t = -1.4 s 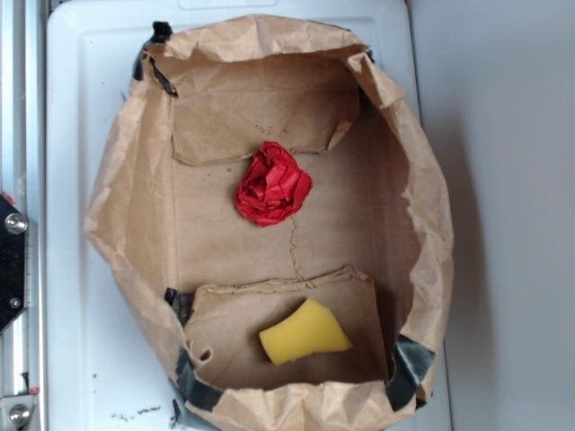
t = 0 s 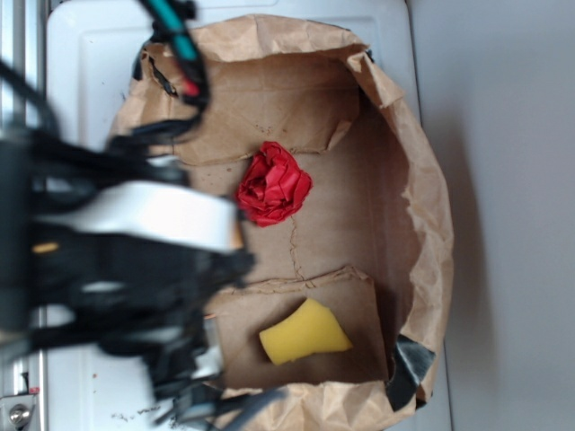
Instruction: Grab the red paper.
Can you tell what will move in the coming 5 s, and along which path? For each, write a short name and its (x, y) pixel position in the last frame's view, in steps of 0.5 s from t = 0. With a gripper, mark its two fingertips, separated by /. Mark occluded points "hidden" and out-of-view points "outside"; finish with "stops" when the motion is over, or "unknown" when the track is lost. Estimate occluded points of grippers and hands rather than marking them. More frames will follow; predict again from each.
black robot gripper: (189, 193)/(216, 323) (249, 173)/(276, 295) (250, 157)/(284, 271) (240, 144)/(278, 254) (232, 133)/(271, 241) (241, 139)/(275, 244) (249, 141)/(279, 242) (257, 137)/(286, 230) (263, 151)/(285, 217) (268, 166)/(282, 206) (268, 166)/(282, 204)

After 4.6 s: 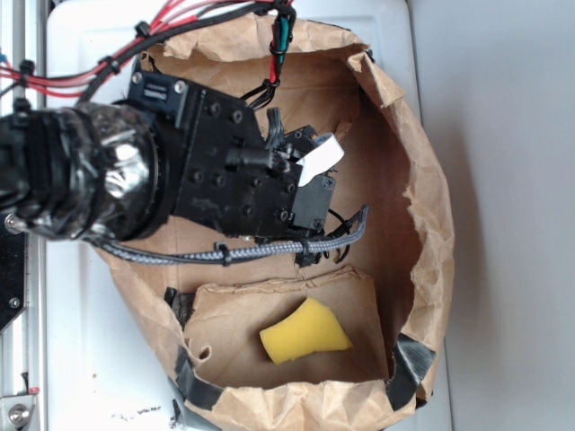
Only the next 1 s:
black robot gripper: (269, 167)/(282, 205) (268, 166)/(281, 204) (253, 165)/(267, 207)

